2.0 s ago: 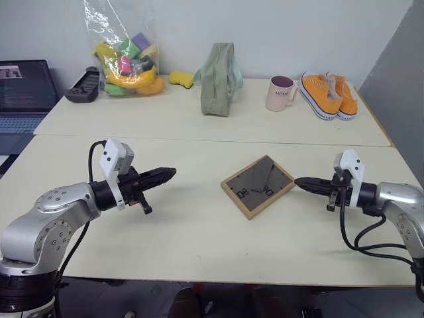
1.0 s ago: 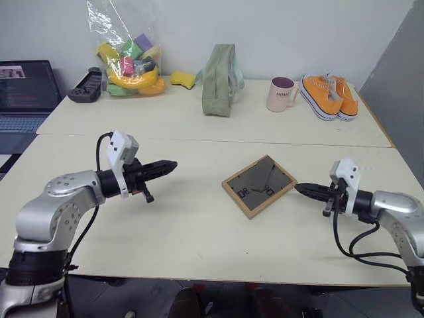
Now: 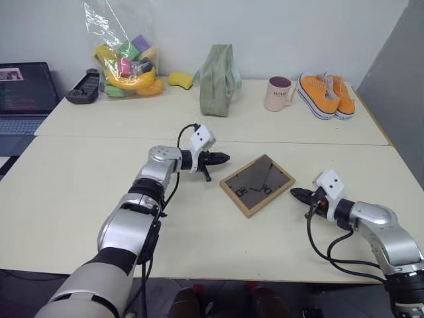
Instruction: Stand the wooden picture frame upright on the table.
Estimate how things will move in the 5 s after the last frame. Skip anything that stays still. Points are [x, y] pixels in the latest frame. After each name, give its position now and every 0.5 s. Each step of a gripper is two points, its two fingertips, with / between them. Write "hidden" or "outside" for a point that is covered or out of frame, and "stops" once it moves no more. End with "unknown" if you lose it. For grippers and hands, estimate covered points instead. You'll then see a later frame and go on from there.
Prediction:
wooden picture frame: [258, 187] [258, 185] [258, 184] [259, 190] [259, 194] [258, 194] [258, 194] [258, 194] [253, 195] [245, 193] [238, 189]
left gripper: [230, 158]/[229, 156] [234, 164]/[233, 162] [238, 170]/[237, 168] [237, 183]/[237, 181] [233, 185]/[232, 183] [217, 194]/[216, 195] [220, 205]/[219, 206] [232, 202]/[230, 205] [238, 200]/[228, 208] [239, 198]/[226, 207] [237, 194]/[229, 202]
right gripper: [290, 191]/[291, 189] [289, 188]/[290, 186] [288, 184]/[290, 182] [283, 180]/[285, 178] [279, 179]/[280, 177] [288, 193]/[289, 191] [290, 200]/[291, 198] [287, 202]/[289, 200] [278, 204]/[278, 202] [266, 205]/[267, 203] [258, 207]/[259, 205]

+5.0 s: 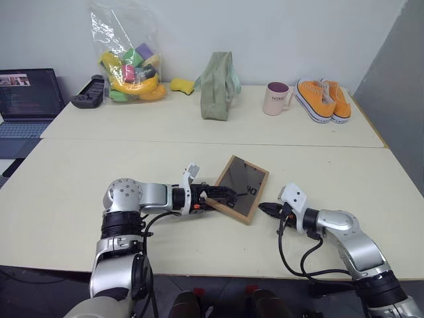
wooden picture frame: [238, 189] [243, 188] [231, 154] [231, 120] [232, 127] [235, 138] [234, 131] [238, 128] [236, 127] [241, 127] [232, 157]
left gripper: [237, 194]/[229, 202] [233, 195]/[229, 198] [224, 163]/[219, 164] [218, 146]/[212, 140] [218, 153]/[212, 143] [219, 161]/[213, 152] [218, 153]/[212, 146] [221, 151]/[215, 144] [221, 149]/[215, 143] [224, 151]/[218, 146] [216, 171]/[211, 172]
right gripper: [258, 207]/[259, 205] [261, 207]/[262, 205] [272, 207]/[274, 205] [277, 172]/[279, 169] [266, 138]/[271, 130] [256, 141]/[264, 129] [256, 139]/[265, 127] [261, 138]/[271, 127] [254, 143]/[265, 131] [273, 160]/[282, 146] [285, 153]/[284, 163]

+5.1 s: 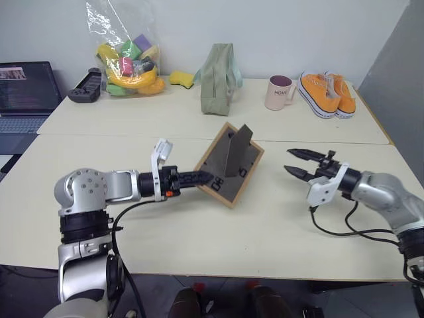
wooden picture frame: [229, 164] [233, 167] [241, 161] [243, 161] [243, 159] [241, 159] [241, 158] [241, 156] [240, 155] [237, 150] [227, 140]
left gripper: [214, 176]/[209, 178] [216, 178]/[211, 181] [226, 173]/[221, 178] [228, 173]/[222, 178] [227, 172]/[221, 177] [226, 172]/[220, 176] [225, 170]/[219, 175] [220, 163]/[212, 166] [213, 153]/[201, 152] [204, 152]/[185, 145] [183, 178]/[152, 162]
right gripper: [287, 150]/[284, 166] [278, 146]/[272, 169] [262, 136]/[260, 163] [258, 145]/[259, 163] [256, 147]/[259, 160] [255, 147]/[258, 160] [256, 146]/[258, 159] [256, 145]/[258, 158] [255, 144]/[257, 157] [249, 146]/[253, 155] [228, 162]/[238, 155]

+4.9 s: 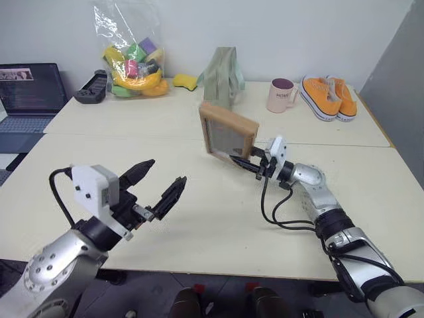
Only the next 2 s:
wooden picture frame: [229, 134] [221, 164] [224, 164] stops
left gripper: [186, 177]/[155, 160] [172, 185]/[139, 170] [170, 186]/[137, 171] [176, 180]/[144, 164] [181, 182]/[151, 165]
right gripper: [229, 156]/[240, 149] [222, 183]/[232, 177] [223, 182]/[233, 178] [225, 193]/[232, 180] [254, 198]/[262, 180]

